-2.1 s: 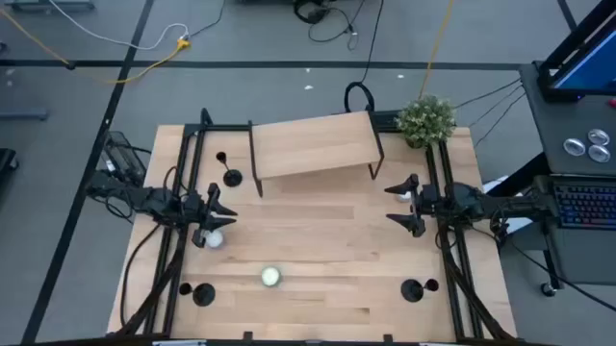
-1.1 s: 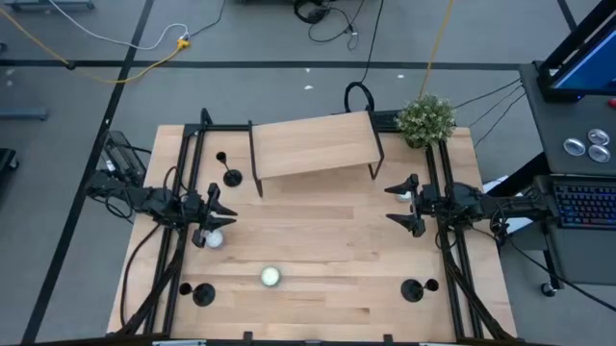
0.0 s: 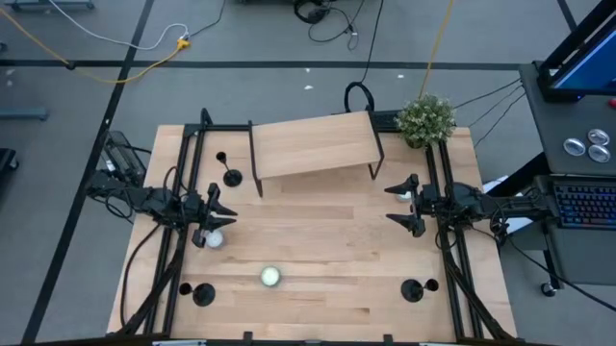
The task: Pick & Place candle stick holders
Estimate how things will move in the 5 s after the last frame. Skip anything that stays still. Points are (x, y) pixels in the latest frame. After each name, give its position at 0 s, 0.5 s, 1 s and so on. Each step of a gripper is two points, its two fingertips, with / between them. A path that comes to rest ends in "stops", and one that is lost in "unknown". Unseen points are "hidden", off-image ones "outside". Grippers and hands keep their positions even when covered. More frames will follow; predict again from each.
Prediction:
robot's left gripper: (237, 217)/(236, 222) (238, 213)/(236, 218) (224, 183)/(223, 187) (219, 160)/(222, 163) (220, 156)/(223, 159) (222, 166)/(225, 169) (219, 168)/(222, 170) (223, 156)/(227, 157) (213, 151)/(217, 153) stops

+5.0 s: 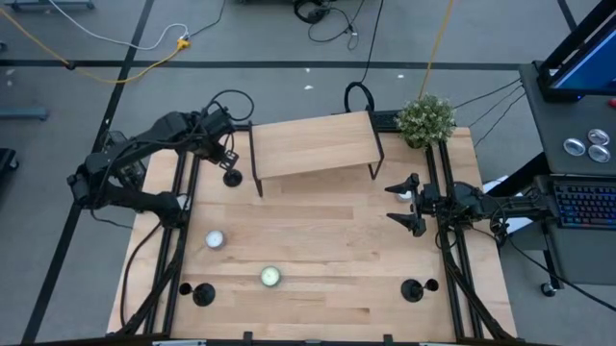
robot's left gripper: (214, 152)/(218, 154) (214, 152)/(218, 154) (217, 153)/(221, 156) (218, 156)/(222, 158) (217, 156)/(221, 157) (217, 155)/(221, 156) (217, 149)/(221, 151) (213, 152)/(221, 155) (219, 159)/(224, 161) (220, 161)/(220, 161) (218, 172)/(218, 172)
robot's right gripper: (386, 215)/(384, 191) (386, 215)/(384, 191) (386, 215)/(384, 191) (386, 215)/(384, 191) (386, 214)/(384, 191) (386, 214)/(384, 191) (386, 214)/(384, 191) (386, 214)/(384, 191) (386, 214)/(384, 191) (386, 214)/(385, 191) (387, 199)/(388, 180)

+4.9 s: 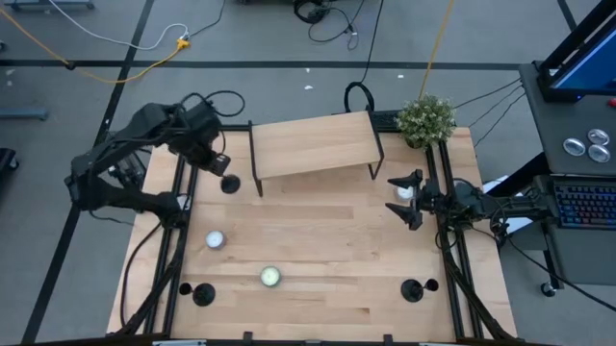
black candlestick holder: (222, 175) (238, 194) (269, 206) (289, 212) (297, 212) (300, 210) (301, 210) (307, 211) (314, 215) (319, 215) (321, 214)
robot's left gripper: (216, 169)/(216, 169) (225, 183)/(225, 183) (258, 193)/(258, 193) (276, 198)/(276, 198) (282, 196)/(282, 196) (285, 192)/(285, 192) (284, 193)/(284, 193) (297, 198)/(297, 198) (305, 200)/(305, 200) (311, 202)/(311, 202) (310, 202)/(310, 202)
robot's right gripper: (385, 204)/(387, 183) (391, 189)/(393, 170) (373, 191)/(377, 167) (341, 207)/(341, 178) (335, 202)/(335, 173) (315, 205)/(317, 175) (310, 209)/(312, 179) (306, 219)/(308, 192) (306, 215)/(310, 194) (306, 211)/(309, 195) (307, 209)/(309, 199)

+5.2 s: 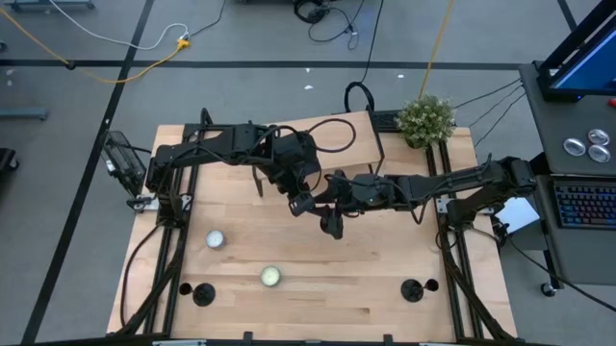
black candlestick holder: (321, 213) (321, 214) (321, 214) (321, 204) (326, 178) (338, 139) (344, 124) (348, 120) (351, 116) stops
robot's left gripper: (310, 202)/(310, 202) (310, 200)/(311, 200) (308, 192)/(313, 200) (293, 180)/(299, 193) (262, 150)/(267, 163) (252, 144)/(257, 159) (256, 148)/(260, 162) (240, 157)/(240, 170) (243, 165)/(241, 178) stops
robot's right gripper: (308, 208)/(309, 200) (308, 205)/(308, 204) (308, 204)/(308, 204) (309, 200)/(309, 199) (313, 173)/(313, 172) (333, 121)/(334, 121) (341, 105)/(341, 105) (346, 104)/(346, 104) (351, 100)/(351, 100) stops

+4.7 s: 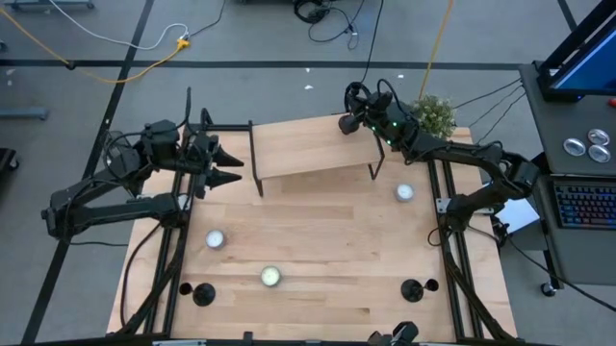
robot's left gripper: (244, 165)/(241, 177) (244, 165)/(241, 177) (244, 165)/(241, 177) (244, 163)/(241, 175) (244, 163)/(241, 175) (244, 163)/(241, 176) (244, 164)/(241, 176) (244, 164)/(241, 176) (244, 165)/(240, 177) (244, 165)/(240, 176) (245, 178)/(241, 185)
robot's right gripper: (347, 95)/(348, 95) (347, 101)/(347, 101) (349, 100)/(349, 100) (355, 93)/(355, 93) (352, 93)/(352, 93) (351, 95)/(352, 95) (351, 97)/(352, 96) (349, 102)/(357, 97) (358, 106)/(369, 99) (366, 115)/(372, 110) (373, 120)/(373, 119)

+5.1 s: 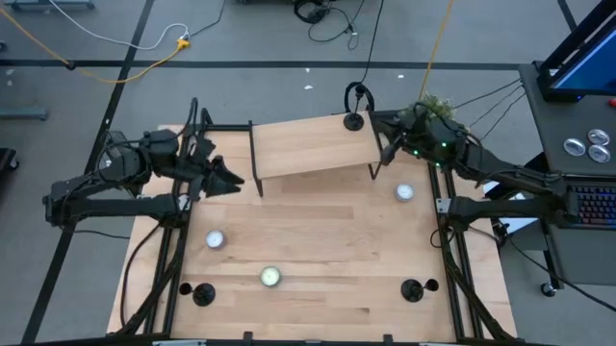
robot's left gripper: (245, 184)/(241, 191) (241, 207)/(240, 211) (223, 229)/(230, 232) (194, 252)/(204, 261) (181, 267)/(188, 280) (177, 276)/(182, 289) (176, 281)/(181, 296) (177, 284)/(182, 299) (176, 277)/(181, 293) (183, 274)/(188, 289) (178, 276)/(183, 291)
robot's right gripper: (376, 122)/(376, 122) (381, 143)/(381, 143) (388, 152)/(388, 152) stops

